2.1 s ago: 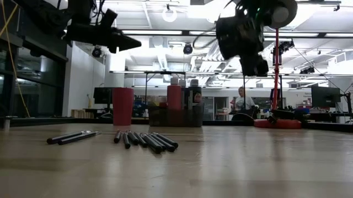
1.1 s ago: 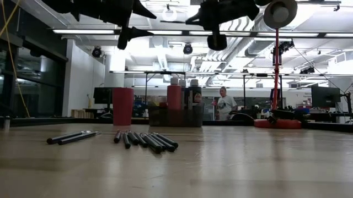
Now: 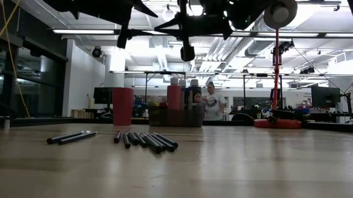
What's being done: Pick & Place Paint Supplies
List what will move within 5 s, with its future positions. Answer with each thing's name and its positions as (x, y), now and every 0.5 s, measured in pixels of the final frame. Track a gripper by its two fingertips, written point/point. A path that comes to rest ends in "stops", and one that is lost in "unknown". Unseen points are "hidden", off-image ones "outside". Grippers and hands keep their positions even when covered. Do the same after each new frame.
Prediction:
thin black paintbrush: (158, 30) (154, 29) (153, 29) (150, 33) (140, 45) (129, 60) (124, 72) (120, 86) (118, 99) hidden hidden
robot's left gripper: (158, 17)/(154, 34) (157, 24)/(154, 35) (156, 30)/(155, 31) (154, 33)/(154, 33) (147, 39)/(147, 39) (135, 51)/(135, 50) (127, 64)/(128, 64) (125, 64)/(129, 62) (124, 65)/(132, 60) (132, 50)/(137, 46) (131, 49)/(132, 41)
robot's right gripper: (156, 27)/(156, 27) (154, 25)/(154, 25) (154, 25)/(154, 25) (157, 12)/(157, 25) (168, 7)/(166, 23) (169, 12)/(168, 26) (169, 13)/(168, 27) (169, 14)/(168, 28) (169, 14)/(168, 28) (176, 1)/(177, 15) (204, 33)/(212, 43)

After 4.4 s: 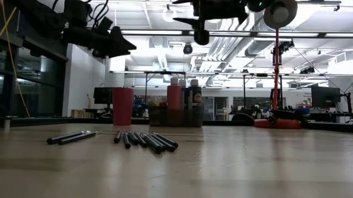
thick black paintbrush: (68, 136) (68, 136) (68, 136) (68, 136) (68, 136) (68, 136) (68, 136) (69, 136) (71, 136) (72, 136) (76, 125)
robot's left gripper: (131, 53)/(137, 48) (134, 47)/(135, 40) (112, 45)/(111, 38) (103, 54)/(103, 46) (85, 95)/(89, 89) (75, 125)/(83, 121) (84, 128)/(93, 124) (85, 134)/(95, 130) (84, 135)/(93, 135) (83, 136)/(89, 136) (87, 136)/(87, 136)
robot's right gripper: (174, 2)/(174, 16) (195, 23)/(202, 35) (242, 51)/(248, 57) (260, 71)/(266, 77) (268, 67)/(272, 74) (267, 67)/(271, 73) (265, 66)/(269, 73) (265, 67)/(269, 73) (266, 67)/(269, 74) (268, 67)/(271, 73) (270, 67)/(273, 74)

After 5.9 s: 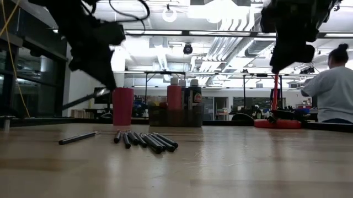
thick black paintbrush: (85, 99) (113, 67) (130, 64) (133, 62) (130, 68) (131, 71) (129, 71) (126, 79) (126, 92) hidden hidden
robot's left gripper: (115, 89)/(115, 89) (131, 54)/(131, 54) (142, 51)/(142, 51) (140, 47)/(140, 47) (136, 51)/(136, 51) (139, 54)/(139, 54) (137, 55)/(137, 55) (134, 61)/(134, 61) (130, 70)/(131, 70) (132, 66)/(136, 65) (125, 56)/(128, 53)
robot's right gripper: (272, 66)/(274, 72) (271, 30)/(268, 41) (274, 24)/(270, 35) (270, 26)/(266, 36) (268, 29)/(264, 38) (266, 24)/(262, 33) (267, 29)/(263, 37) stops

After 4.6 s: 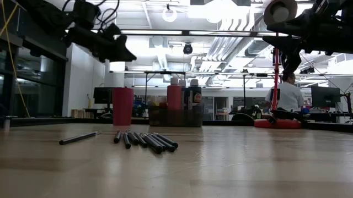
black paintbrush: (79, 137) (79, 137) (79, 137) (79, 137) (79, 137) (79, 137) (79, 137) (79, 137) (77, 137) (58, 135) (62, 133)
robot's left gripper: (133, 60)/(137, 59) (122, 58)/(126, 54) (116, 68)/(119, 63) (114, 80)/(118, 76) (124, 99)/(132, 95) (89, 111)/(108, 109) (90, 133)/(106, 133) (91, 136)/(105, 137) (91, 146)/(97, 147) (94, 146)/(94, 146) (102, 129)/(102, 129)
robot's right gripper: (267, 29)/(263, 38) (267, 29)/(263, 38) (266, 29)/(263, 38) (266, 30)/(263, 38) (266, 33)/(263, 42) (266, 36)/(262, 44) (266, 38)/(262, 46) (265, 41)/(262, 49) stops

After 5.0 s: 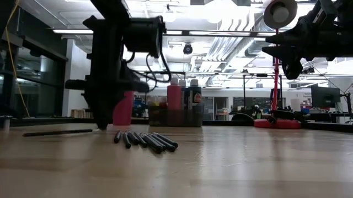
black paintbrush: (62, 133) (81, 103) (100, 73) (114, 64) (123, 69) hidden hidden hidden hidden hidden hidden
robot's left gripper: (102, 129)/(102, 129) (110, 115)/(110, 115) (127, 59)/(127, 59) (113, 42)/(113, 42) (131, 54)/(131, 54) (132, 66)/(132, 66) (131, 67)/(135, 68) (137, 66)/(140, 65) (125, 90)/(132, 88) (120, 113)/(130, 110) (109, 125)/(120, 123)

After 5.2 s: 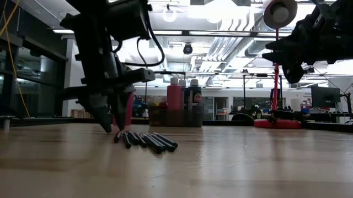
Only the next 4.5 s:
black paintbrush: (117, 136) (120, 136) (91, 126) (103, 93) (116, 59) (113, 62) (123, 74) (132, 72) (130, 82) hidden
robot's left gripper: (111, 132)/(122, 130) (115, 134)/(126, 132) (121, 135)/(121, 135) (131, 113)/(131, 113) (135, 42)/(135, 42) (121, 49)/(121, 49) (135, 61)/(135, 61) (145, 58)/(145, 58) (137, 73)/(137, 73) (131, 69)/(136, 69)

